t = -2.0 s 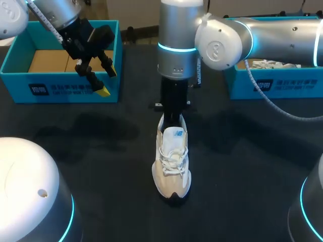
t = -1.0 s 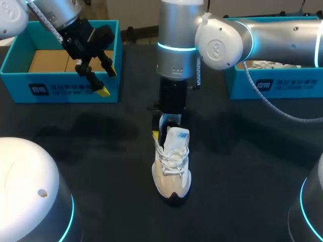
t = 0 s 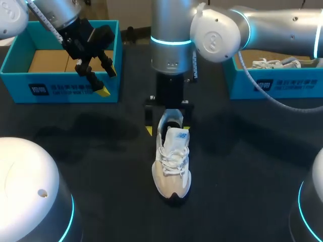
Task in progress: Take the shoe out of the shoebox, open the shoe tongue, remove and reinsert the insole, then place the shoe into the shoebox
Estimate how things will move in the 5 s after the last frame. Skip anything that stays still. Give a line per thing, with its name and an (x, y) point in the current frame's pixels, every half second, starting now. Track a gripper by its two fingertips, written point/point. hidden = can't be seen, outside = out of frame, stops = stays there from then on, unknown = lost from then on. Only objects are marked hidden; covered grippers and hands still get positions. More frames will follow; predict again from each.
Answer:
robot's right gripper: (153, 134)/(181, 134) (151, 131)/(181, 131) (152, 129)/(182, 130) (161, 142)/(175, 143) (168, 142)/(178, 143) (172, 142)/(182, 143) (168, 142)/(175, 142) (170, 143)/(176, 144) (169, 141)/(176, 141) (168, 140)/(178, 140) (162, 132)/(179, 124)

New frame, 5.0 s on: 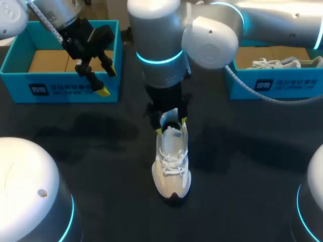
white and beige sneaker: (172, 156) (172, 156) (172, 156) (172, 156) (172, 156) (172, 156) (172, 156) (169, 153) (164, 148) (169, 137) (181, 122)
robot's right gripper: (162, 132)/(179, 124) (157, 137)/(181, 123) (158, 131)/(172, 111) (166, 126)/(170, 105) (174, 120)/(177, 100) (174, 121)/(176, 101) (175, 125)/(177, 107) (174, 122)/(175, 114) (173, 121)/(174, 118) (173, 110)/(174, 107) (184, 91)/(184, 88)

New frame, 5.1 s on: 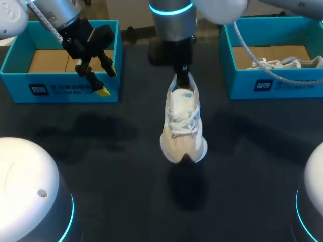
white and beige sneaker: (183, 119) (198, 100) (208, 89) (223, 82) (244, 69) (270, 52) (297, 35) (304, 31) (307, 30) (306, 27) (297, 23)
robot's left gripper: (113, 77)/(107, 94) (113, 77)/(107, 94) (113, 77)/(107, 94) (113, 77)/(107, 94) (113, 77)/(107, 94) (113, 77)/(107, 94) (113, 77)/(107, 94) (113, 77)/(107, 95) (113, 77)/(107, 94) (109, 74)/(109, 91) (104, 71)/(115, 84)
robot's right gripper: (186, 87)/(187, 84) (200, 67)/(200, 63) (207, 55)/(207, 52) (209, 53)/(209, 50) (242, 36)/(241, 33) (272, 21)/(271, 18) (287, 8)/(286, 6) (297, 3)/(296, 0) (297, 3)/(296, 1) (299, 3)/(299, 0) outside

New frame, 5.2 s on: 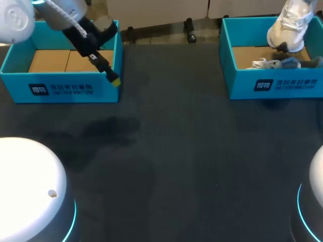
white and beige sneaker: (294, 21) (287, 21) (287, 21) (277, 18) (275, 19) (274, 20) (273, 22) (274, 26) (276, 31) (277, 35) (277, 36)
robot's left gripper: (104, 71)/(118, 84) (95, 72)/(114, 80) (85, 71)/(110, 78) (77, 71)/(104, 73) (71, 71)/(99, 69) (73, 72)/(101, 72) (78, 75)/(105, 75) (77, 79)/(105, 79) (75, 76)/(103, 77) stops
robot's right gripper: outside outside outside (312, 5)/(315, 4) (311, 8)/(315, 7) (311, 10)/(315, 9) (310, 17)/(314, 16) (316, 21)/(319, 21) (316, 26)/(320, 25) (316, 31)/(320, 30) (315, 31)/(318, 30)

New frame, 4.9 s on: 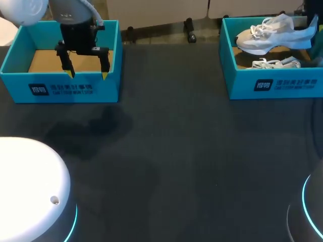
white and beige sneaker: (277, 36) (276, 38) (275, 41) (273, 44) (273, 46) stops
robot's right gripper: (315, 31)/(318, 30) (313, 32)/(317, 31) (312, 36)/(316, 35) (310, 40)/(313, 39) (308, 43)/(311, 43) (307, 46)/(311, 45) (303, 44)/(312, 43) (301, 36)/(315, 34) (297, 29)/(318, 27) (292, 27)/(317, 26) (281, 35)/(308, 34)

